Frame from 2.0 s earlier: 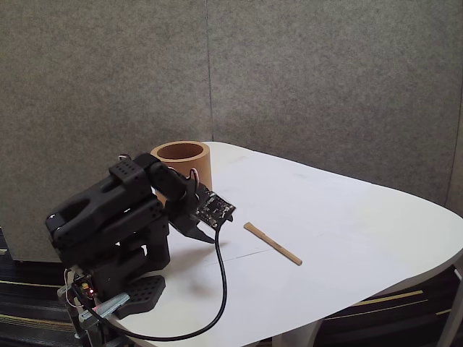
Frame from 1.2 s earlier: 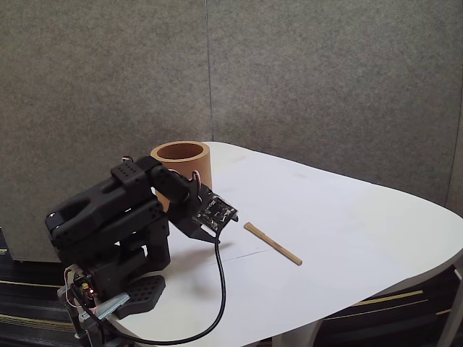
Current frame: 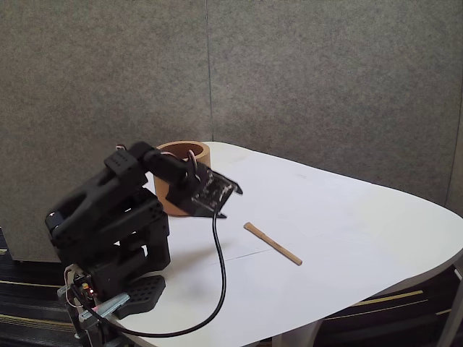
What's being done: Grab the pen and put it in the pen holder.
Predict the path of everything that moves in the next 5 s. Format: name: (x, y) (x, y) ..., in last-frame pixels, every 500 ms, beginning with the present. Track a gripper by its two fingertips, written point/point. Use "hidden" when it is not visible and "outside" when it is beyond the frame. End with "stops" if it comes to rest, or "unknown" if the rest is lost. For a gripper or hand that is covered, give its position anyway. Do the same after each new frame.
gripper: (226, 221)/(240, 222) (246, 153)/(261, 151) (267, 199)/(281, 204) (252, 236)/(266, 243) (258, 233)/(274, 238) (257, 250)/(273, 254) (261, 248)/(277, 252) (264, 248)/(281, 251) (262, 250)/(279, 254) (260, 251)/(277, 255) (258, 253)/(275, 257)

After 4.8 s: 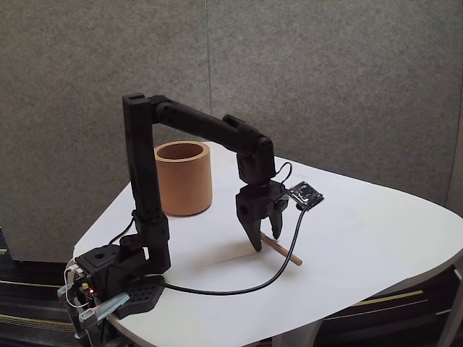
tan wooden pen: (273, 244) (273, 244) (273, 244) (273, 244) (273, 244) (270, 244) (267, 246) (263, 247) (249, 184) (235, 122) (217, 97)
gripper: (260, 251)/(277, 255) (263, 247)/(280, 250) (272, 243)/(289, 245) (262, 254)/(278, 258) (261, 255)/(277, 259) (263, 256)/(278, 262) (263, 254)/(263, 254) (262, 254)/(262, 255) (271, 214)/(271, 214) (241, 130)/(241, 130) (212, 112)/(213, 112)

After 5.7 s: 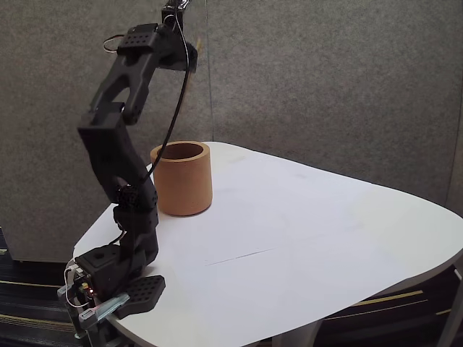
tan wooden pen: (191, 76) (191, 103) (189, 125) (188, 141) (187, 156) (187, 168) hidden hidden (187, 168) stops
gripper: (193, 82)/(193, 82) (194, 105)/(194, 105) (193, 124)/(193, 124) (189, 144)/(189, 144) (189, 149)/(189, 149) (189, 145)/(195, 124) (222, 88)/(230, 67) (218, 185)/(241, 181) (206, 216)/(229, 215) (198, 236)/(220, 237) (195, 248)/(218, 249)

